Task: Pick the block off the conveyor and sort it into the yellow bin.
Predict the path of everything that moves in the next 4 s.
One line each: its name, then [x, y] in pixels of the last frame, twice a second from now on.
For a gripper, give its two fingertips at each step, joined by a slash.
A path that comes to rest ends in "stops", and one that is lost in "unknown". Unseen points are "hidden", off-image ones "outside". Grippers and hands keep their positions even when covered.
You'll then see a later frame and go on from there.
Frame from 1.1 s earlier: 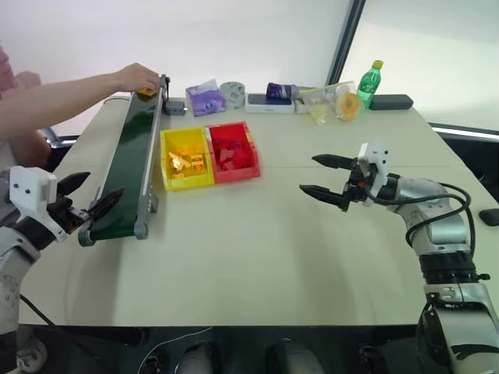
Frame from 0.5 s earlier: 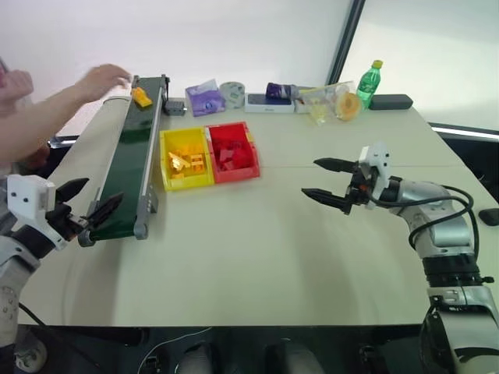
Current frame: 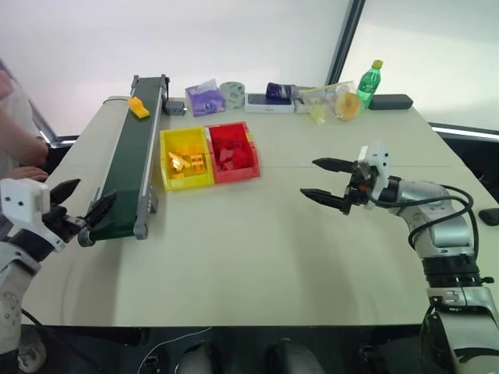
yellow toy block: [139, 108] [137, 118] [134, 132] [130, 147] [127, 163] [130, 173] [156, 167] [182, 161] [193, 158]
left gripper: [80, 179]/[117, 192] [59, 203]/[101, 205] [72, 199]/[112, 200] [76, 194]/[116, 193] [90, 185]/[128, 183] [114, 173]/[147, 172] [140, 160]/[173, 158] [167, 146]/[199, 144] [175, 139]/[208, 136]
right gripper: [312, 161]/[300, 190] [309, 161]/[297, 189] [304, 159]/[295, 188] [302, 158]/[295, 188] [302, 159]/[294, 190] stops

